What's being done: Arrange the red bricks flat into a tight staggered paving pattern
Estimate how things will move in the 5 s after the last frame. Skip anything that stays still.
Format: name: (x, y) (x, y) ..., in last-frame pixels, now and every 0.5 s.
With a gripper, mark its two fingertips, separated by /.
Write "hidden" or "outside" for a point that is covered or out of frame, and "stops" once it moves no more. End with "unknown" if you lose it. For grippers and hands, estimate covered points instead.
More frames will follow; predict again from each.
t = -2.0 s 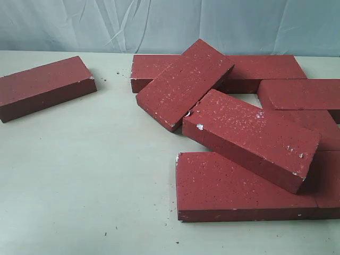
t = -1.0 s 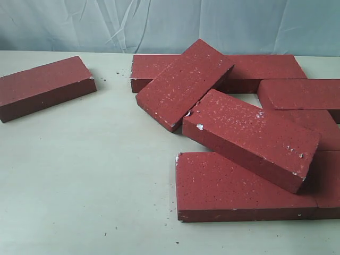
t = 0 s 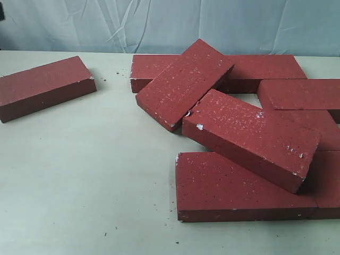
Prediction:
chipped red brick with white flecks: (251, 139) (251, 139) (251, 139) (251, 139) (250, 136) (250, 133) (199, 116) (140, 118) (84, 139) (76, 151) (76, 151)
robot's left gripper: outside (62, 54)/(63, 54) (115, 90)/(116, 90) (161, 104)/(161, 104) (181, 117)/(181, 117) (189, 111)/(189, 111) (147, 84)/(147, 84) (67, 116)/(67, 116) (11, 157)/(11, 157) outside (88, 103)/(88, 103)
robot's right gripper: outside outside outside outside (330, 162)/(330, 162) (312, 160)/(312, 160) (273, 126)/(273, 126) (202, 114)/(202, 114) (145, 127)/(145, 127) (147, 140)/(147, 140) (212, 55)/(212, 55)

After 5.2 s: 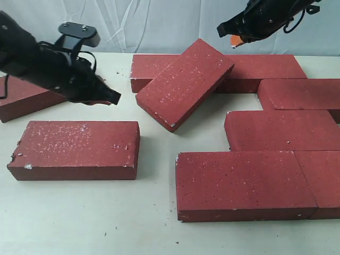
speckled red brick: (185, 86) (185, 86) (186, 86) (188, 85) (190, 75) (177, 75) (180, 96) (167, 101) (155, 105) stops
robot's left gripper: (111, 100)/(111, 100) (141, 106)/(141, 106) (142, 109)/(142, 109) (145, 112)/(145, 112) (145, 87)/(145, 87) (117, 75)/(117, 75) (119, 93)/(119, 93) (98, 94)/(98, 94) (91, 93)/(91, 93) (94, 94)/(94, 94) (104, 98)/(104, 98)
robot's right gripper: (231, 44)/(231, 44) (224, 44)/(224, 44) (224, 51)/(224, 51) (225, 55)/(225, 55) (233, 51)/(233, 51) (225, 66)/(225, 66) (234, 80)/(234, 80) (217, 97)/(217, 97) (204, 98)/(204, 98) (217, 89)/(217, 89) (200, 101)/(200, 101)

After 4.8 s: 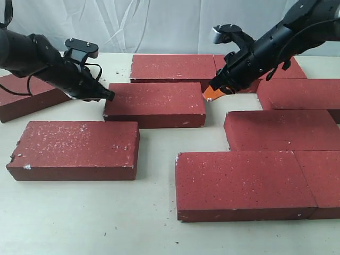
speckled red brick: (155, 105) (161, 106) (165, 105) (168, 104) (174, 102) (175, 102) (179, 102) (187, 103) (194, 103) (201, 103) (211, 102)
robot's left gripper: (101, 97)/(101, 97) (116, 103)/(116, 103) (116, 103)/(116, 103) (125, 102)/(125, 102) (125, 97)/(125, 97) (120, 99)/(121, 99) (134, 103)/(134, 103) (137, 103)/(137, 103) (144, 100)/(145, 100) (151, 99)/(151, 99) (161, 98)/(161, 98)
robot's right gripper: (206, 97)/(206, 97) (182, 121)/(182, 121) (189, 121)/(189, 121) (195, 122)/(195, 122) (191, 117)/(191, 117) (192, 122)/(192, 122) (193, 123)/(193, 123) (194, 113)/(194, 113) (231, 93)/(231, 93) (231, 87)/(231, 87) (231, 87)/(231, 87)

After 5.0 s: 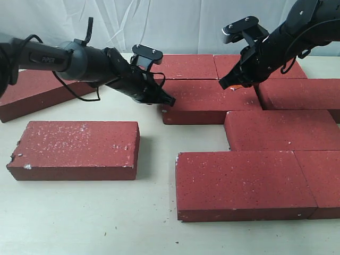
chipped red brick with white flecks: (76, 151) (76, 151) (76, 151) (76, 151) (76, 151) (76, 151) (76, 151) (79, 148) (84, 140) (96, 131) (115, 127)
speckled red brick: (211, 102) (220, 102) stops
robot's left gripper: (161, 98)/(161, 98) (171, 100)/(172, 100) (173, 101)/(173, 102) (149, 81)/(149, 81) (87, 73)/(87, 73) (15, 102)/(16, 102) outside (21, 149)/(21, 149) (25, 137)/(26, 137) (43, 129)/(43, 130) (60, 130)/(61, 130)
robot's right gripper: (231, 87)/(231, 87) (231, 86)/(231, 86) (231, 87)/(231, 87) (228, 86)/(228, 86) (182, 96)/(182, 96) (154, 120)/(154, 120) (153, 143)/(153, 143) (143, 146)/(143, 146) (142, 141)/(142, 141) (161, 123)/(161, 123) (173, 121)/(173, 121)

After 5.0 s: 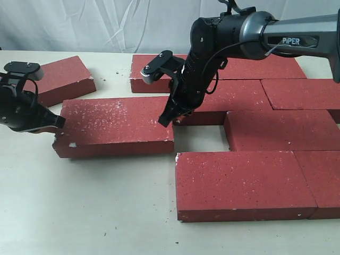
chipped red brick with white flecks: (115, 127) (118, 132) (118, 138) (118, 138) (118, 138) (120, 143) (120, 143) (119, 143) (119, 143) stops
robot's left gripper: (60, 130)/(61, 130) (63, 136)/(63, 136) (58, 136)/(58, 136) (51, 125)/(52, 125) (52, 123)/(53, 123) (53, 123)/(53, 123) (53, 123)/(53, 123) (53, 122)/(53, 122) (50, 119)/(50, 119) (45, 114)/(45, 114) (36, 124)/(36, 124)
robot's right gripper: (173, 121)/(173, 121) (179, 127)/(179, 127) (181, 136)/(181, 136) (174, 99)/(174, 99) (155, 96)/(155, 96) (165, 109)/(165, 109) (165, 103)/(165, 103) (163, 103)/(163, 103) (166, 112)/(166, 112) (165, 111)/(165, 111) (163, 102)/(163, 102)

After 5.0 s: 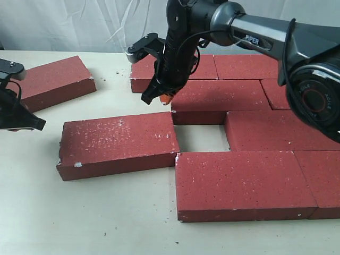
chipped red brick with white flecks: (118, 146) (118, 146) (118, 146) (118, 146) (119, 146) (121, 145) (123, 144) (125, 144) (138, 143) (157, 141) (174, 140)
robot's left gripper: (36, 124)/(36, 124) (41, 137)/(41, 137) (42, 135)/(42, 136) (56, 148)/(56, 148) (63, 147)/(63, 147) (65, 138)/(65, 138) (69, 136)/(70, 136) (70, 135)/(71, 135) (87, 130)/(87, 130) (106, 131)/(106, 131) (120, 132)/(120, 132)
robot's right gripper: (163, 102)/(163, 102) (193, 113)/(193, 113) (189, 123)/(189, 123) (187, 129)/(187, 129) (180, 133)/(180, 133) (181, 134)/(181, 134) (189, 138)/(189, 138) (231, 104)/(231, 104) (244, 83)/(244, 83) (243, 82)/(243, 82) (242, 80)/(242, 80)

